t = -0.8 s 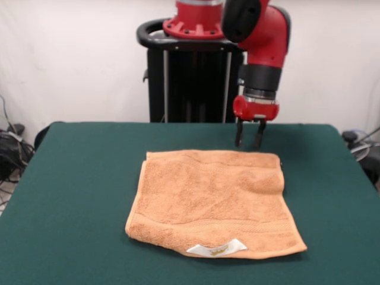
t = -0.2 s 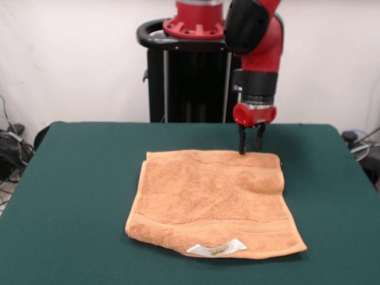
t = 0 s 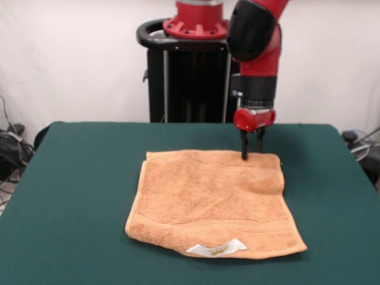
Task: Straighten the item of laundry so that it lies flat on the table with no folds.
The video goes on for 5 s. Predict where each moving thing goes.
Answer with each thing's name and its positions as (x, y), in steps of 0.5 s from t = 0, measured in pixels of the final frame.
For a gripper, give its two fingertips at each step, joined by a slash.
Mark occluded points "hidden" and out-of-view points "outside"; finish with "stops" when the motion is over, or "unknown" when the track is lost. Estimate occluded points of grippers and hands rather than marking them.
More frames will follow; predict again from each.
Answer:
orange towel: (214, 203) (214, 203) (215, 202) (216, 202) (216, 202) (215, 202) (214, 202) (213, 202) (213, 202) (213, 202) (210, 196)
gripper: (257, 152)/(248, 155) (256, 153)/(248, 156) (253, 156)/(251, 156) (251, 156)/(251, 156) (251, 156)/(251, 156) (250, 156)/(250, 156) (249, 156)/(249, 156) (247, 156)/(247, 156) (247, 156)/(247, 156) (245, 155)/(245, 155) (237, 150)/(237, 150)

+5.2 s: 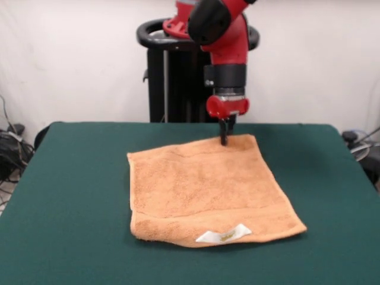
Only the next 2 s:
orange towel: (208, 192) (201, 181) (192, 181) (191, 183) (193, 184)
gripper: (227, 141)/(227, 141) (210, 124)/(210, 124) (191, 132)/(191, 132) (188, 139)/(188, 139) (195, 140)/(195, 140)

